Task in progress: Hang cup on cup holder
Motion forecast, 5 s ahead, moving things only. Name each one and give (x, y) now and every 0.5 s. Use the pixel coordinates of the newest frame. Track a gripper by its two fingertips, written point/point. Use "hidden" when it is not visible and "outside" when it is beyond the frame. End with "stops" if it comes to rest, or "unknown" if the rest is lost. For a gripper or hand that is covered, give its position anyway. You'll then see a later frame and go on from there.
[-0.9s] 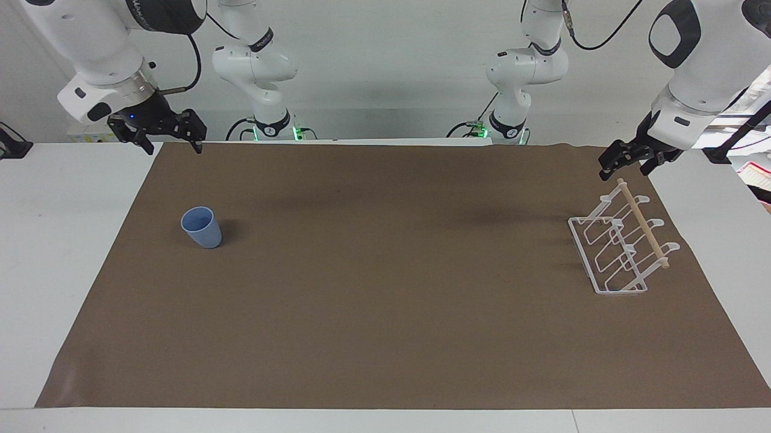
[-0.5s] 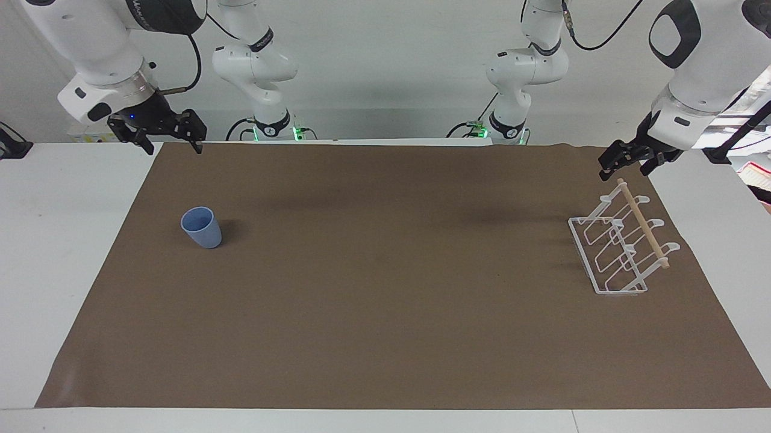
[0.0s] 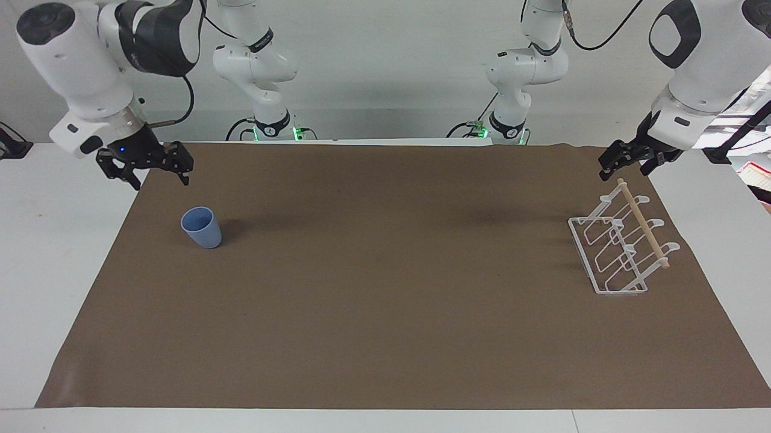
blue cup: (202, 227) (202, 227) (202, 227) (204, 225) (259, 205) (366, 170) (416, 152) (436, 148) stops
robot's left gripper: (606, 176)/(644, 171) (606, 176)/(644, 171) (606, 176)/(644, 171) (606, 176)/(644, 171) (606, 176)/(644, 171) (594, 161)/(632, 156) (549, 160)/(575, 147) (508, 160)/(511, 130) (476, 153)/(468, 119) (461, 166)/(452, 134) (448, 168)/(442, 144)
robot's right gripper: (140, 188)/(185, 183) (154, 223)/(192, 216) (165, 234)/(197, 228) (189, 232)/(195, 231) (231, 215)/(232, 214) (362, 176)/(362, 175) (409, 157)/(410, 157) (430, 152)/(431, 151) stops

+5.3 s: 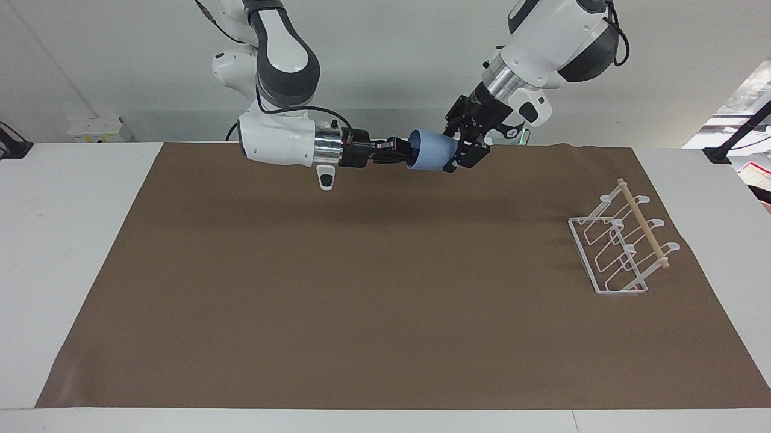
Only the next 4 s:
blue cup: (434, 150) (478, 170) (543, 197) (603, 217) (637, 229) (630, 250) (620, 259) stops
robot's left gripper: (448, 168)/(442, 144) (494, 185)/(487, 162) (554, 222)/(552, 197) (626, 226)/(624, 197) (652, 243)/(648, 213) (645, 261)/(642, 233) (647, 273)/(643, 237) (653, 249)/(667, 209) (665, 217)/(698, 185)
robot's right gripper: (425, 156)/(427, 155) (359, 183)/(376, 174) (254, 192)/(291, 188) (181, 138)/(227, 136) (161, 147)/(207, 146) (152, 145)/(197, 145) (154, 148)/(198, 148) (155, 148)/(199, 148) (149, 147)/(193, 148)

